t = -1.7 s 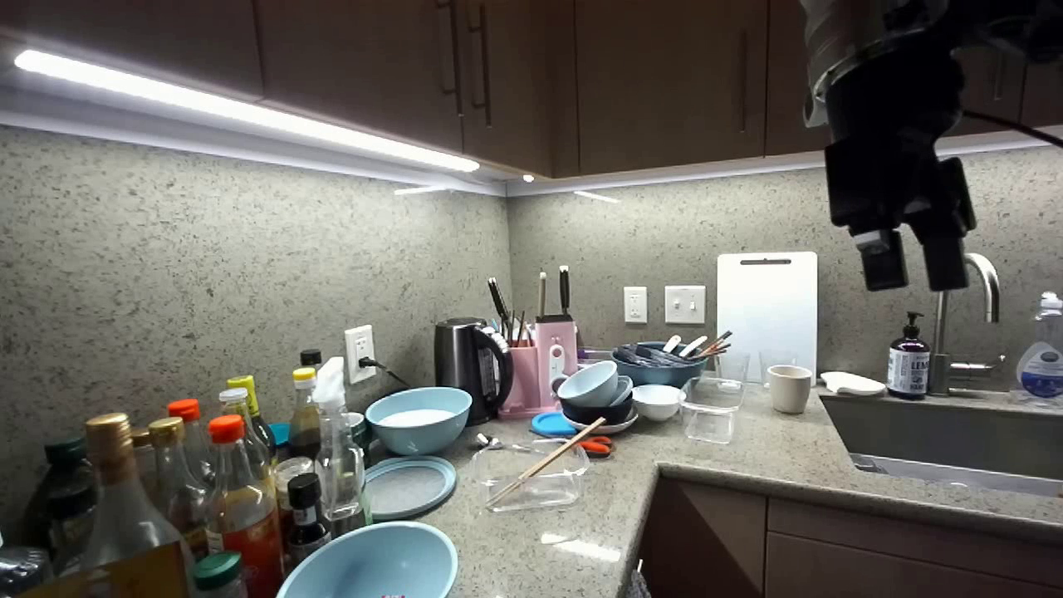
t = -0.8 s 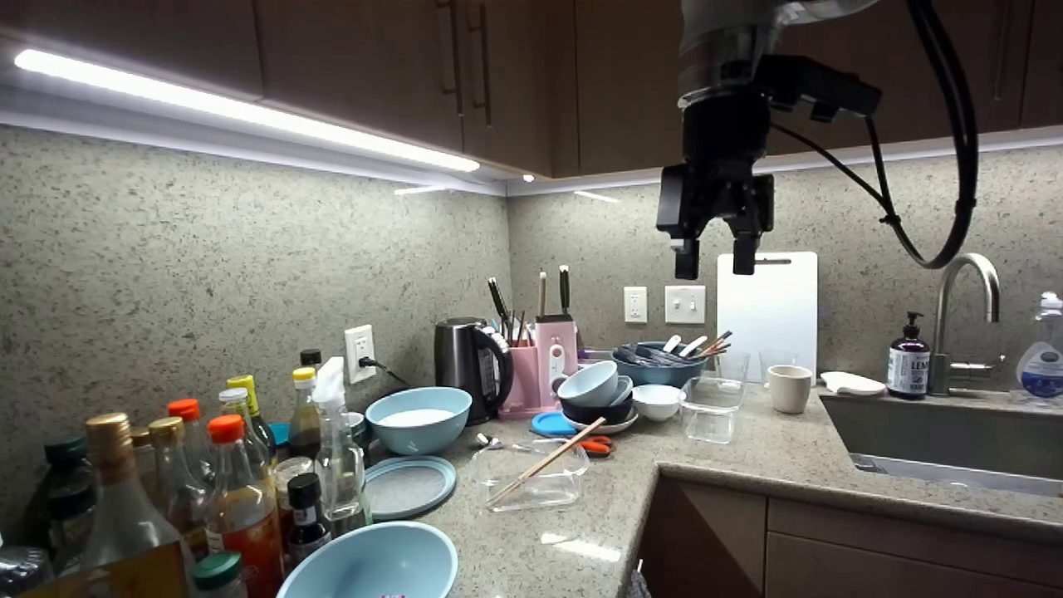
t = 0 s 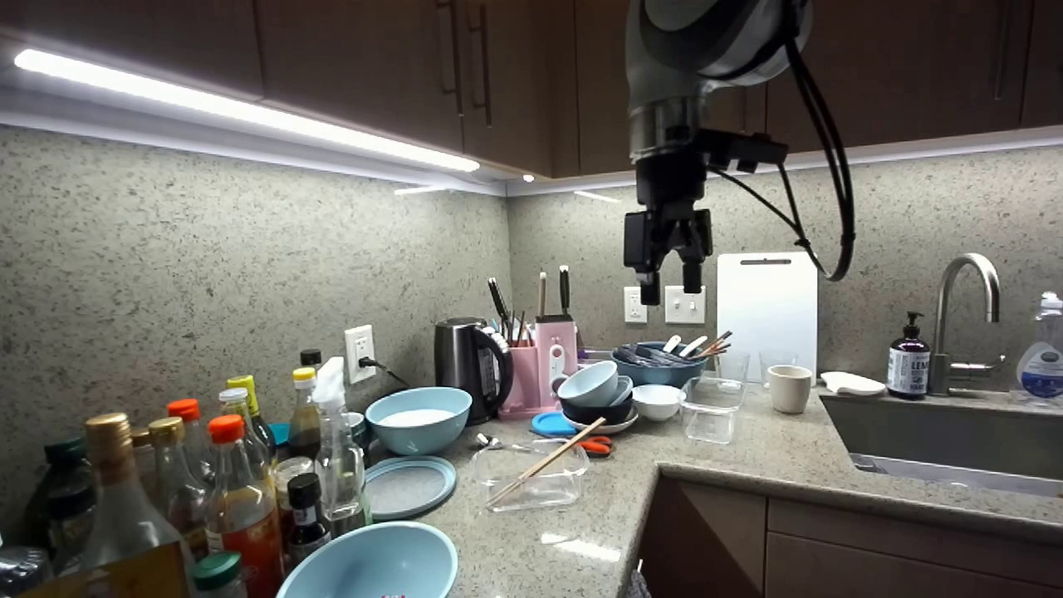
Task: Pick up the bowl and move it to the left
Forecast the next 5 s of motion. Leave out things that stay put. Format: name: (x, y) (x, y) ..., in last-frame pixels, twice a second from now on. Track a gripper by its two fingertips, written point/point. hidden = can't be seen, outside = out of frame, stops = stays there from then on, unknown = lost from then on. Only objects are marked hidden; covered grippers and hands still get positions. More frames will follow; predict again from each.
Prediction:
gripper: (693, 294)/(653, 305) (667, 315)/(636, 334) (658, 336)/(628, 357) (620, 403)/(595, 432) (609, 408)/(586, 437) (573, 441)/(563, 475) (525, 458)/(526, 496) (528, 466)/(530, 504) (541, 495)/(543, 525) (537, 498)/(538, 508) (543, 494)/(543, 498)

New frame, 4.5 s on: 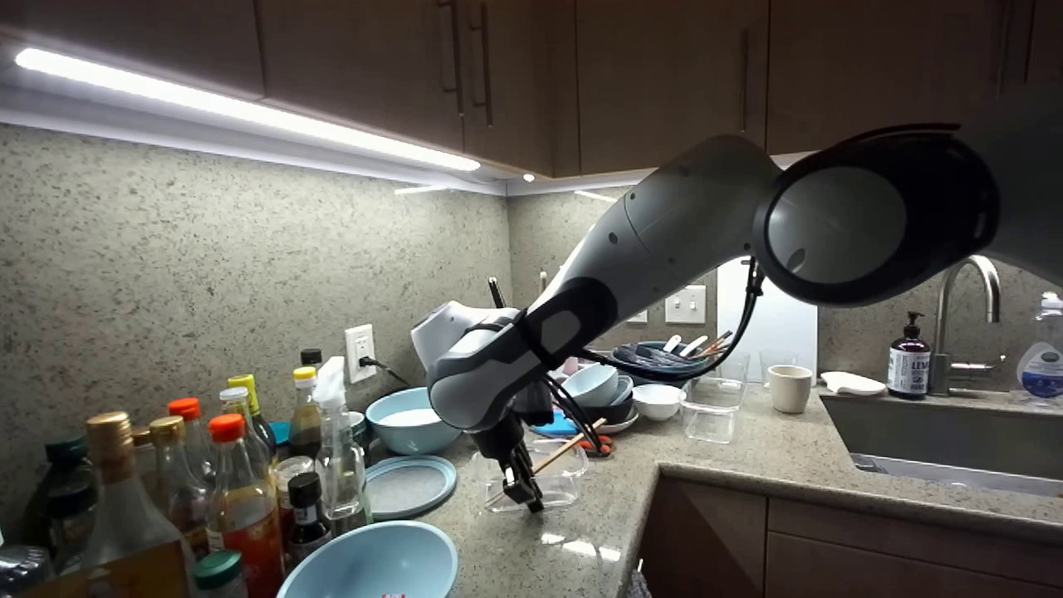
clear plastic bowl: (530, 475) (535, 472) (545, 450) (554, 428) (561, 424) (642, 395) (686, 394) (704, 373) (719, 356) stops
wooden chopsticks: (546, 462) (557, 455) (566, 429) (575, 405) (585, 402) (673, 374) (728, 382) (747, 360) (764, 341) (760, 343) (758, 347)
gripper: (538, 497)/(538, 509) (541, 495)/(541, 499) (558, 476)/(558, 479) (556, 452)/(556, 455) (568, 446)/(568, 449) (643, 414)/(642, 416) (680, 415)/(679, 417) (690, 395)/(690, 397) (736, 374)/(736, 376) (742, 380)/(742, 382) (728, 373)/(729, 375)

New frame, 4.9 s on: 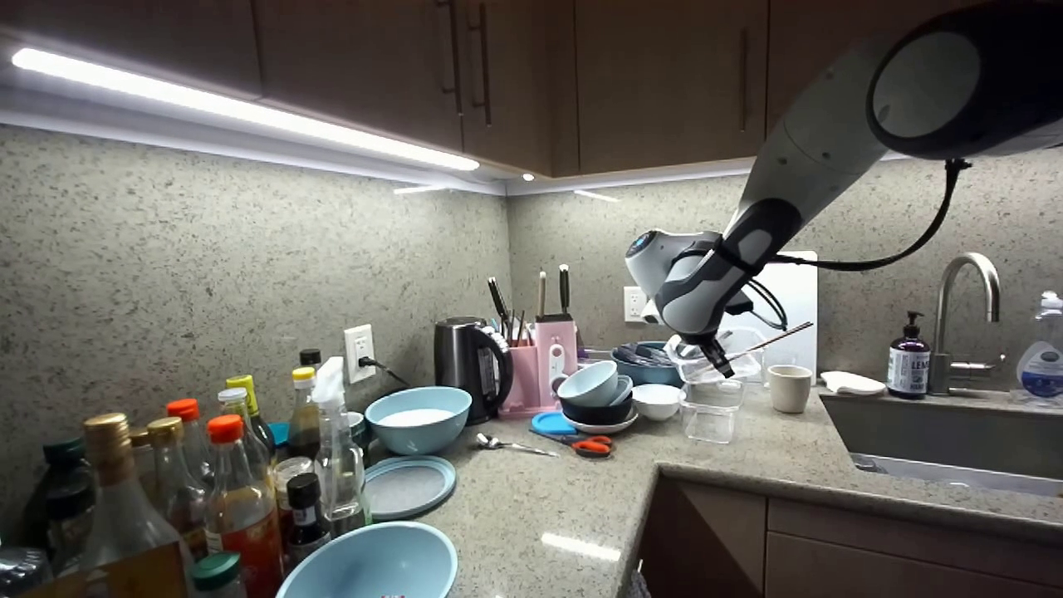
clear plastic bowl: (716, 359) (722, 366) (727, 372) (734, 379) (752, 385) (722, 380) (698, 371) (704, 374) (710, 378) stops
wooden chopsticks: (757, 346) (760, 356) (762, 367) (765, 378) (771, 385) (752, 381) (736, 371) (742, 372) stops
gripper: (728, 373)/(729, 375) (729, 384)/(730, 386) (714, 391)/(714, 393) (721, 395)/(720, 397) (738, 404)/(736, 406) (711, 394)/(710, 396) (697, 388)/(697, 389) (715, 394)/(715, 395) (718, 393)/(718, 399) (716, 388)/(717, 403) (714, 384)/(715, 403)

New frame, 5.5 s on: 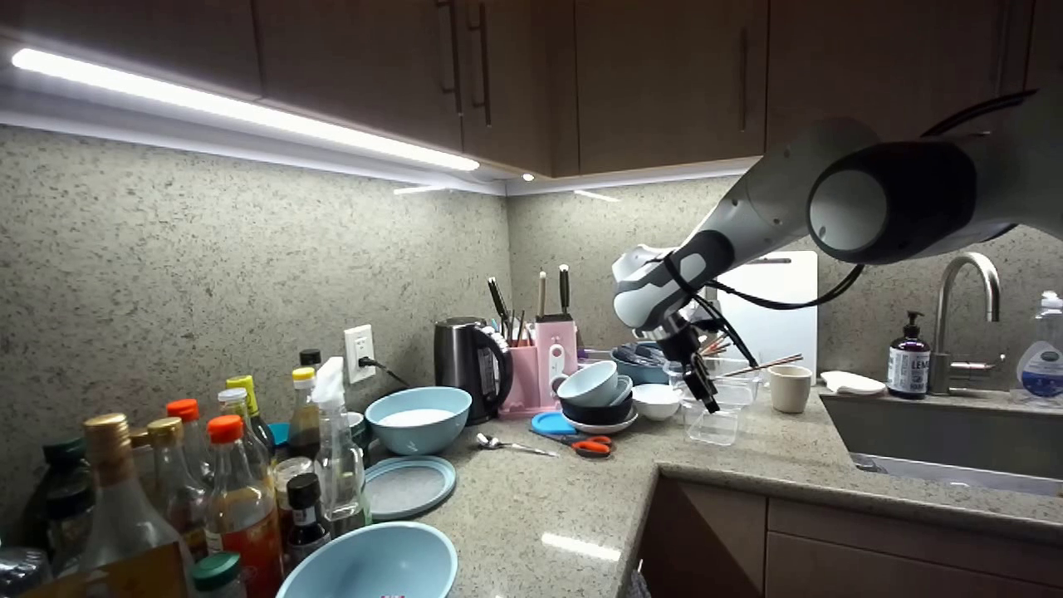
clear plastic bowl: (713, 382) (710, 381) (707, 375) (688, 360) (644, 362) (610, 375) (590, 395) (559, 423) (538, 443) (529, 458) (527, 464)
wooden chopsticks: (747, 370) (744, 369) (740, 363) (722, 345) (676, 343) (640, 356) (622, 375) (587, 403) (562, 423) (552, 435) (547, 440)
gripper: (714, 394)/(715, 411) (712, 397)/(712, 404) (710, 397)/(710, 398) (692, 375)/(692, 376) (648, 372)/(648, 374) (613, 402)/(614, 404) (608, 409)/(609, 411) (574, 439)/(575, 442) (554, 467)/(556, 469) (549, 467)/(552, 469) (546, 453)/(561, 463)

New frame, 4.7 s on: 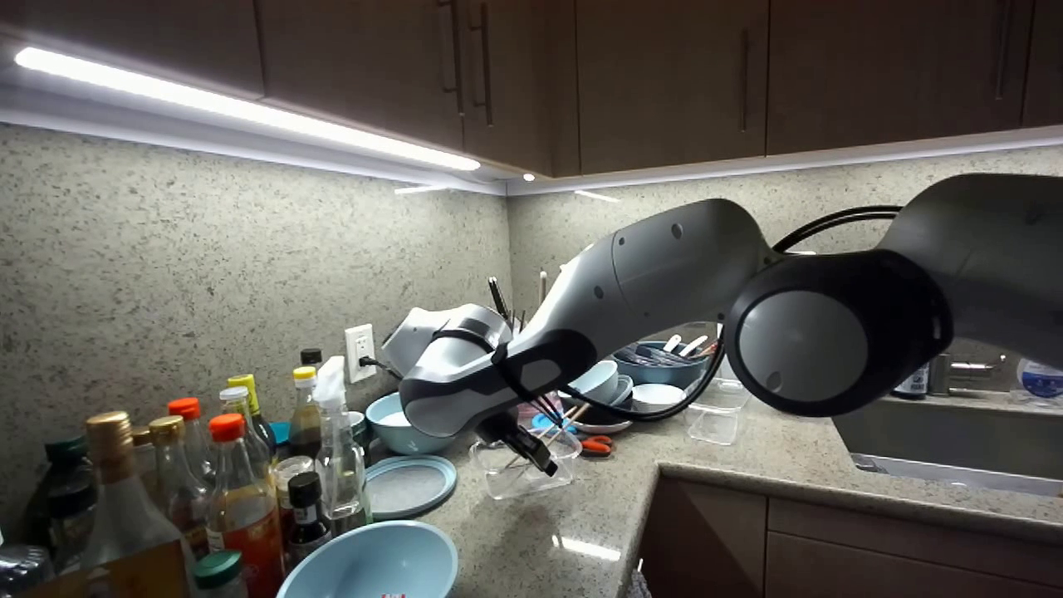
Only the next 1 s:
gripper: (546, 466)/(553, 470) (546, 440)/(565, 452) (538, 394)/(556, 417)

